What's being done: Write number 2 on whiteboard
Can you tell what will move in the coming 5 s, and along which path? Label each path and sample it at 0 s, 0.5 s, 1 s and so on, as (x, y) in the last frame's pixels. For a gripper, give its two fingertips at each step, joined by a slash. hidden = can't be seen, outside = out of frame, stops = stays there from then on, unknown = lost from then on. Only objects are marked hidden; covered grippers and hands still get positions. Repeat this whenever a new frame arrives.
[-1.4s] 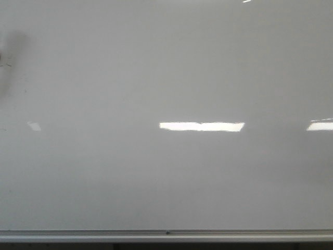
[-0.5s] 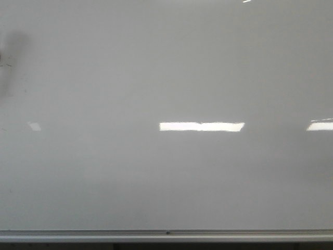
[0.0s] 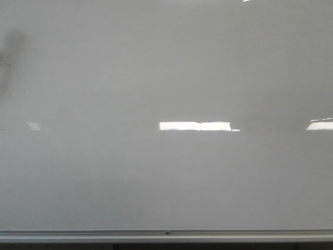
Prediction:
left gripper: outside outside outside outside outside outside (5, 67)/(0, 67) (6, 63)/(0, 64) (8, 59)/(0, 61) (22, 57)/(15, 53) (52, 59)/(40, 46)

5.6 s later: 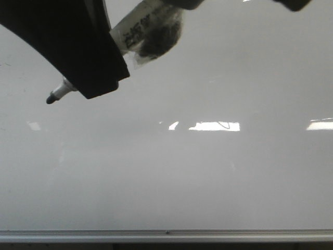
whiteboard marker with taped magnet: (131, 33) (136, 33) (141, 33) (177, 27) (314, 4) (318, 12) (296, 12) (286, 37) (275, 61) (295, 55) (279, 24)
right gripper: (295, 7)/(260, 0) (267, 9)/(235, 0) (240, 11)/(210, 0) (219, 12)/(190, 0) outside outside (317, 19)/(314, 6) (305, 48)/(300, 29) (293, 77)/(287, 52) (320, 74)/(312, 48) (327, 35)/(323, 17)

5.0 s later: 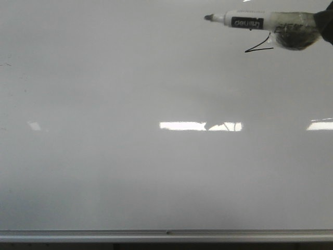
whiteboard marker with taped magnet: (279, 23) (281, 35) (284, 47) (253, 43) (195, 25) hidden hidden (3, 55) (5, 54) stops
left gripper: outside outside (256, 80)/(237, 65) (224, 66)/(207, 54) (172, 44)/(157, 36) outside outside (15, 58)/(0, 58) outside outside outside

